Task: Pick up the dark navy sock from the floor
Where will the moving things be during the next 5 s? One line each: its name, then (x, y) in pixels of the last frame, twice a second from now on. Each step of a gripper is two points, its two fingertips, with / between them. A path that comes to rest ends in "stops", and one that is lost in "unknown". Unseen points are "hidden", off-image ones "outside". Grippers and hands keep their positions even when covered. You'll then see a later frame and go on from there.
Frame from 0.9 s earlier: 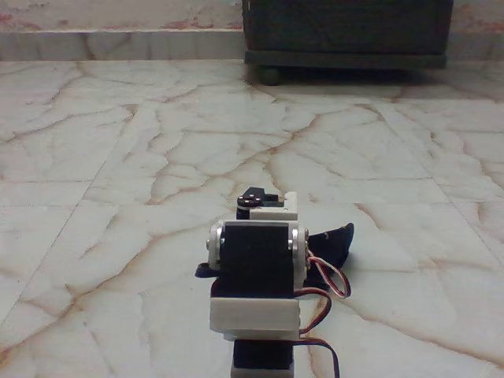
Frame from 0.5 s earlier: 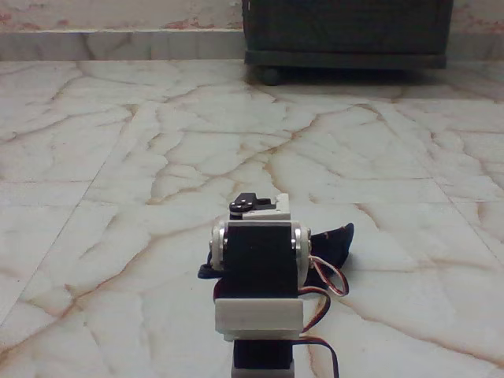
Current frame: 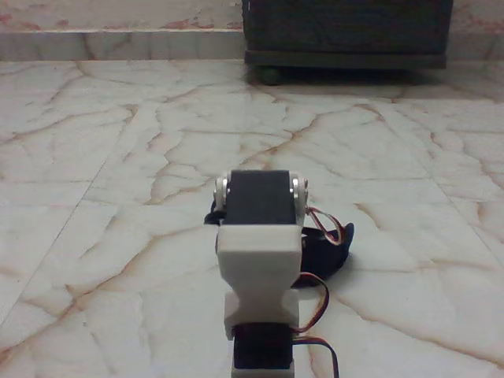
dark navy sock: (290, 257) (290, 257) (290, 257) (290, 257) (302, 255) (295, 261) (268, 269) (277, 269) (283, 257) (283, 246) (282, 247)
gripper: (277, 206)/(277, 206) (292, 211)/(292, 211) (305, 240)/(305, 240) (304, 278)/(305, 273) (304, 302)/(304, 301) (295, 275)/(295, 275) (283, 254)/(283, 254) (291, 231)/(291, 231) (295, 214)/(295, 214) (294, 195)/(294, 195) (289, 197)/(289, 197)

